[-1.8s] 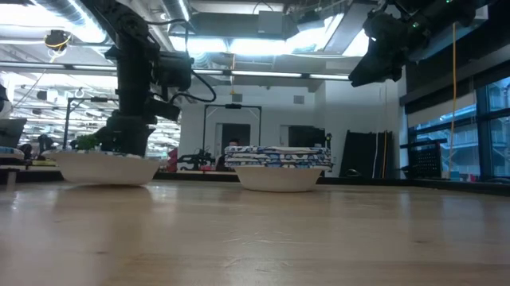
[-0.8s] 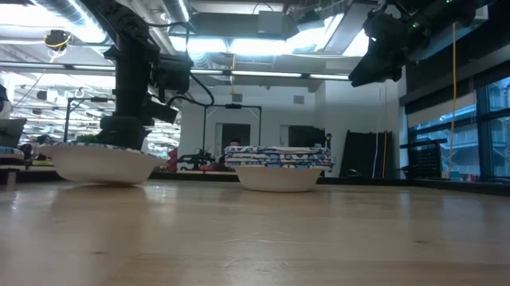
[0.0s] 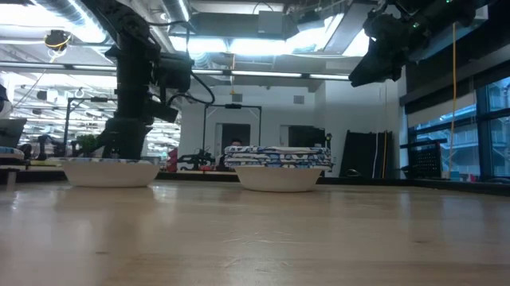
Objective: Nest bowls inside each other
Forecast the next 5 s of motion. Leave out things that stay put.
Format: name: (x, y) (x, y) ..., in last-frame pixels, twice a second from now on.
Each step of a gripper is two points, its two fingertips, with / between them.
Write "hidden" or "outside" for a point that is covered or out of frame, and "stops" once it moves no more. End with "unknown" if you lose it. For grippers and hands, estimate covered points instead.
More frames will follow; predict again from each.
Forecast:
paper bowl with blue patterned rim: (108, 172) (112, 172) (113, 172) (113, 172) (115, 172) (116, 172) (153, 154) (210, 102) (260, 94) (266, 135) (257, 155)
stack of patterned paper bowls: (278, 168) (278, 168) (278, 168) (278, 168) (278, 168) (278, 168) (278, 168) (278, 168) (278, 168) (268, 168) (258, 168)
robot's left gripper: (137, 160)/(133, 166) (150, 152)/(146, 158) (149, 152)/(146, 158) (142, 161)/(138, 166) (140, 164)/(136, 169) (139, 166)/(138, 168) (153, 150)/(153, 150) (203, 97)/(203, 97) (256, 85)/(256, 85) (261, 139)/(261, 139) (241, 148)/(242, 148)
robot's right gripper: (350, 80)/(352, 85) (352, 82)/(353, 87) (352, 82)/(353, 87) (352, 82)/(353, 87) (350, 106)/(352, 111) (340, 91)/(342, 96) stops

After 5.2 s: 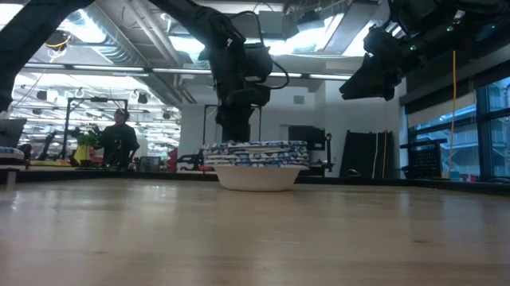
paper bowl with blue patterned rim: (5, 159) (5, 159) (5, 159) (5, 159) (5, 159) (5, 159) (5, 159) (5, 160) (6, 160) (36, 157) (166, 101)
robot's left gripper: (242, 148)/(245, 147) (238, 95)/(240, 92) (177, 76)/(171, 69) (128, 90)/(119, 82) (54, 108)/(28, 97) (36, 128)/(5, 121) (19, 157)/outside outside outside (25, 159)/(24, 159) (158, 101)/(158, 101)
robot's right gripper: (340, 91)/(342, 97) (340, 91)/(342, 97) (340, 90)/(342, 96) (338, 85)/(340, 92) stops

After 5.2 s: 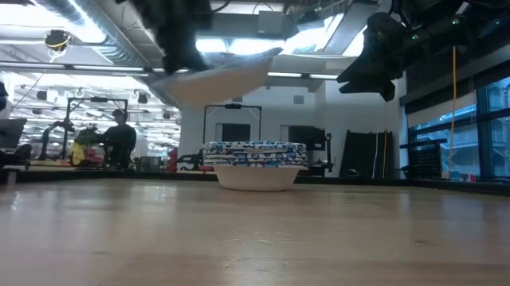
paper bowl with blue patterned rim: (218, 79) (245, 117) (259, 143) (255, 148) (254, 151) stops
robot's left gripper: (205, 76)/(205, 76) (227, 108)/(227, 108) (235, 140)/(236, 140) (230, 143)/(232, 141) (235, 126)/(238, 120) (211, 77)/(215, 74) (175, 36)/(177, 30) (159, 57)/(161, 51) (147, 72)/(149, 67) (139, 98)/(141, 93) (137, 96)/(138, 90)
robot's right gripper: (338, 81)/(340, 90) (338, 82)/(340, 91) (338, 82)/(340, 91) (338, 82)/(340, 91) (338, 82)/(340, 91) (339, 82)/(341, 90) (354, 47)/(356, 54) (357, 52)/(359, 59) (371, 70)/(372, 78) (380, 87)/(380, 96) (380, 98)/(381, 106)

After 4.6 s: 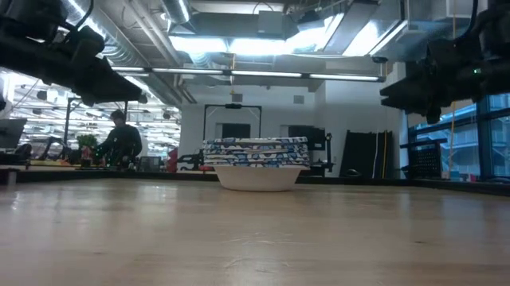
robot's right gripper: (380, 92)/(381, 100) (380, 97)/(381, 106) (381, 98)/(381, 107) (381, 95)/(380, 103) (384, 103)/(382, 111) (386, 113)/(385, 120) stops

